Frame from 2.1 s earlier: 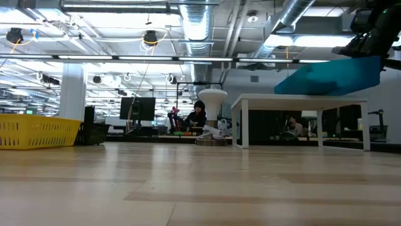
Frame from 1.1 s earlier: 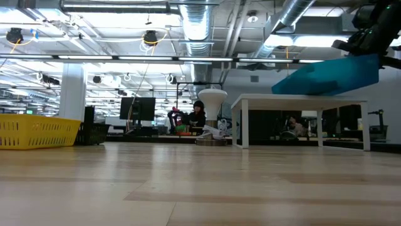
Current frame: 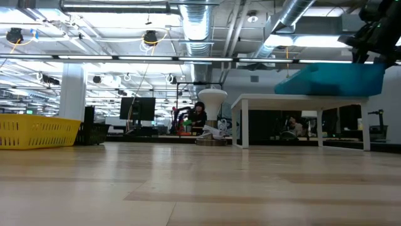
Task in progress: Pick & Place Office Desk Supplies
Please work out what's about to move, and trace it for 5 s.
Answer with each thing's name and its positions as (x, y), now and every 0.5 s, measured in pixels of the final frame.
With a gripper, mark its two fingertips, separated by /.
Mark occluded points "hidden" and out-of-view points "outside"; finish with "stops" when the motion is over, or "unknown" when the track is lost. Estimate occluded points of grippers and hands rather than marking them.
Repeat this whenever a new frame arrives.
robot's right gripper: (350, 79)/(362, 82) (352, 77)/(363, 81) (351, 76)/(362, 80) (351, 75)/(361, 79) (351, 60)/(361, 64) (357, 22)/(366, 28) (379, 16)/(380, 17) (365, 32)/(365, 32) (366, 28)/(366, 28) (383, 50)/(383, 50) (353, 67)/(353, 67)

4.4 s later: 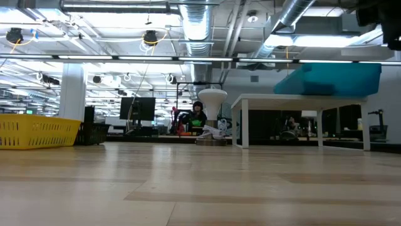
robot's left gripper: outside outside outside outside outside outside outside outside outside outside (140, 75)/(148, 69)
robot's right gripper: (388, 42)/(388, 42) (355, 66)/(355, 66) (349, 70)/(349, 70) (343, 71)/(343, 71) (340, 72)/(340, 72) (338, 71)/(338, 71) (334, 70)/(334, 70) (331, 68)/(331, 68) (336, 34)/(337, 35) outside/(329, 5) outside/(324, 7)

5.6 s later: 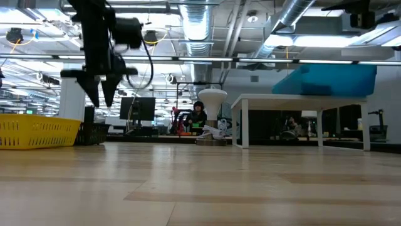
black plastic basket: (84, 134) (84, 134) (86, 134) (109, 134) (128, 134) (128, 134) (128, 134) (133, 131) (154, 117) (183, 71) (215, 50)
robot's left gripper: (99, 104)/(109, 104) (91, 127)/(101, 128) (95, 132)/(103, 132) (129, 127)/(135, 124) (151, 104)/(155, 96) (142, 95)/(149, 93) (113, 113)/(119, 113) (111, 129)/(115, 129) (117, 127)/(117, 127) (165, 72)/(165, 72) (193, 55)/(193, 55)
robot's right gripper: outside/(322, 10) outside/(325, 7) outside/(325, 3) outside/(324, 2) outside/(324, 2) outside/(324, 2) outside/(325, 3) outside/(326, 5) outside/(327, 8) stops

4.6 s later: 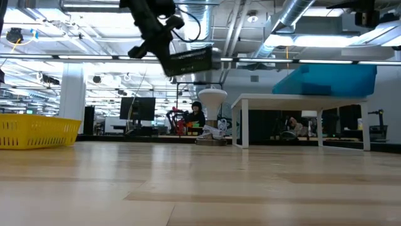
black plastic basket: (187, 62) (219, 48) (214, 45) (212, 47) (209, 49) (209, 49) (211, 45) (213, 44) (214, 45) (220, 45) (244, 48)
robot's left gripper: (168, 66)/(168, 66) (196, 55)/(196, 55) (187, 50)/(187, 50) (177, 54)/(177, 54) (180, 55)/(180, 55) (184, 53)/(184, 53) (185, 51)/(185, 51) (187, 49)/(187, 49) (189, 47)/(189, 47) (173, 28)/(178, 23) outside
robot's right gripper: outside/(327, 9) outside/(325, 11) outside outside outside/(221, 6) (204, 16)/(207, 24) (201, 33)/(203, 37) (205, 37)/(206, 39) (208, 41)/(208, 41) (214, 40)/(214, 40) (245, 39)/(245, 39)

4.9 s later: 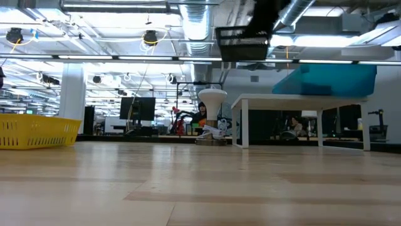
black plastic basket: (243, 44) (249, 67) (248, 77) (247, 86) (250, 88) (253, 91) (253, 91) stops
robot's left gripper: outside (178, 2)/outside outside outside outside outside stops
robot's right gripper: (240, 35)/(240, 35) (248, 60)/(248, 60) (248, 76)/(248, 76) (248, 83)/(248, 83) (252, 87)/(252, 87) (253, 87)/(253, 87) (254, 88)/(254, 88) (254, 88)/(253, 88) (252, 87)/(252, 87) (249, 85)/(248, 85) (255, 90)/(255, 91)

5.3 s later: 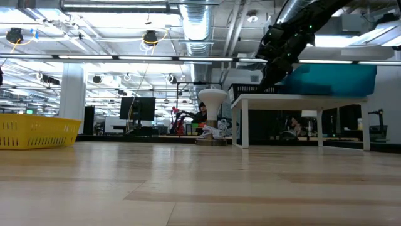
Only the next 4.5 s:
yellow plastic basket: (31, 131) (31, 131) (31, 131) (31, 131) (31, 131) (31, 131) (51, 131) (134, 128) (193, 132) (207, 135)
robot's left gripper: outside outside outside (162, 0)/outside (36, 42)/(49, 41) (33, 111)/(47, 111) (58, 135)/(66, 134) (132, 125)/(136, 123) (197, 122)/(199, 121) (204, 70)/(207, 64)
robot's right gripper: (257, 91)/(256, 91) (255, 88)/(254, 88) (257, 80)/(257, 80) (261, 39)/(261, 40) (267, 13)/(267, 16) (265, 10)/(264, 14) (264, 8)/(264, 12) (265, 8)/(264, 13) outside outside

